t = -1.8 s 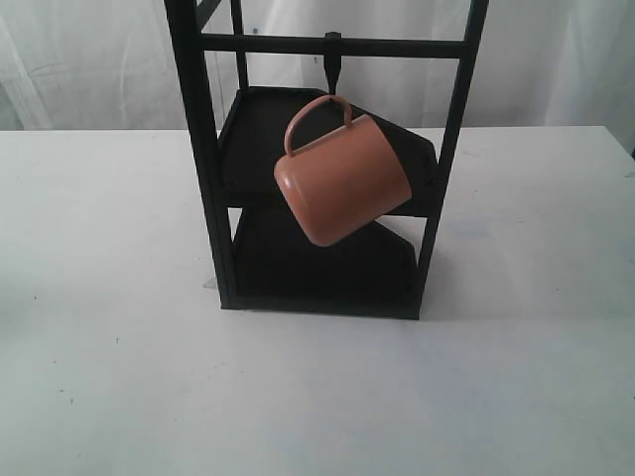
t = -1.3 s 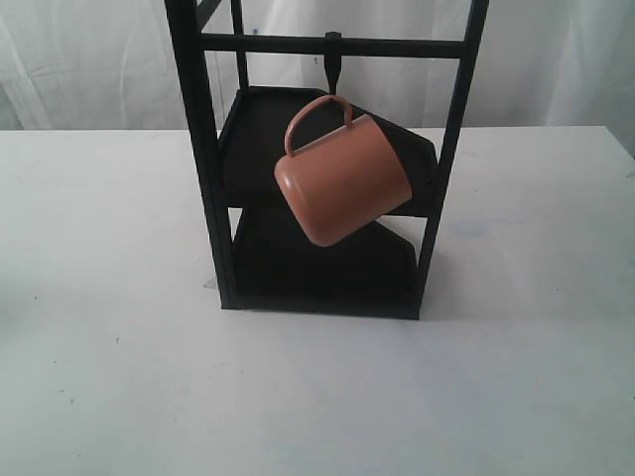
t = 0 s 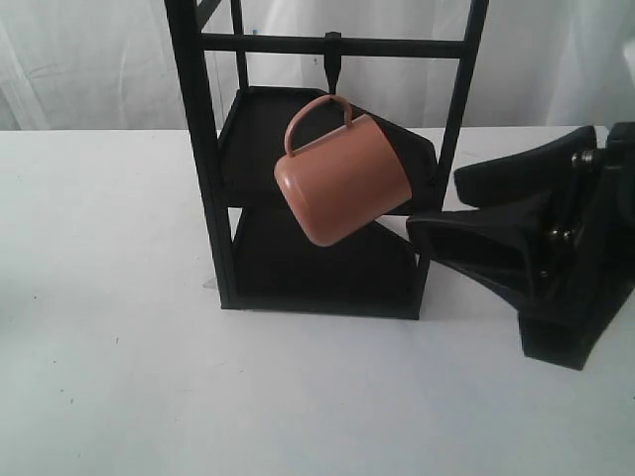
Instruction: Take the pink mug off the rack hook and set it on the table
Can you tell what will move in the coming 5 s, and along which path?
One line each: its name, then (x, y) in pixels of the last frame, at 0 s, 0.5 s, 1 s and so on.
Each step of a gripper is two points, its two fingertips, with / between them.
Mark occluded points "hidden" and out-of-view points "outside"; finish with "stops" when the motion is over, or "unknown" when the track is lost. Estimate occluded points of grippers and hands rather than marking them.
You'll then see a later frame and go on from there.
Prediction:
pink mug: (342, 177) (342, 177) (342, 177) (325, 178) (330, 178) (332, 178) (334, 174) (342, 153) (330, 133) (345, 199) (495, 341)
black shelf rack with hook: (323, 167) (323, 167) (323, 167) (323, 167) (323, 167) (323, 167) (325, 166) (334, 161) (342, 157) stops
robot's right gripper: (408, 235)/(456, 184) (398, 239)/(451, 178) (369, 215)/(412, 154) (328, 237)/(364, 181) (308, 230)/(346, 181) (296, 224)/(334, 180) (302, 219)/(328, 190) (311, 183)/(317, 177) (290, 165)/(296, 159) (288, 250)/(292, 242) (486, 405)/(489, 395)

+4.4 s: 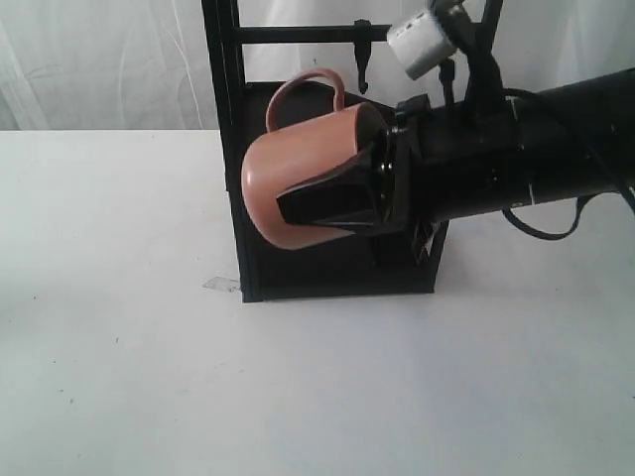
pink mug: (315, 171) (465, 312) (543, 361) (550, 363) (546, 371) (545, 375) (543, 379) stops
robot's right gripper: (282, 216)/(287, 208) (433, 392)/(436, 382) (543, 391)/(548, 382) (535, 400)/(541, 391) (527, 413)/(532, 405) (516, 415)/(522, 408) (510, 422)/(527, 399) (507, 389)/(532, 356) (520, 350)/(552, 319) (551, 268)/(551, 268) outside

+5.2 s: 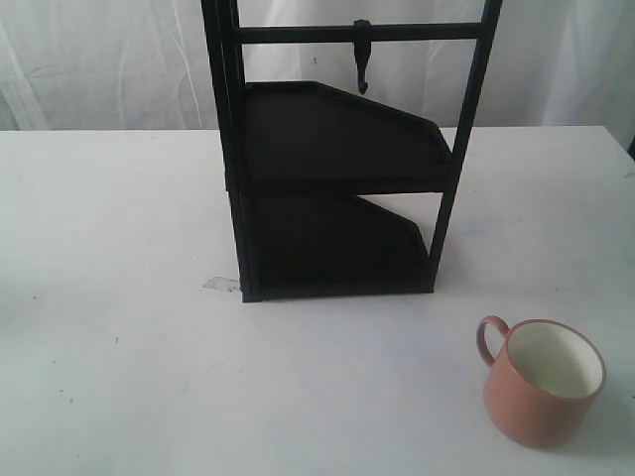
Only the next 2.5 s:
robot's right gripper: outside outside outside (630, 381)/(630, 381) stops

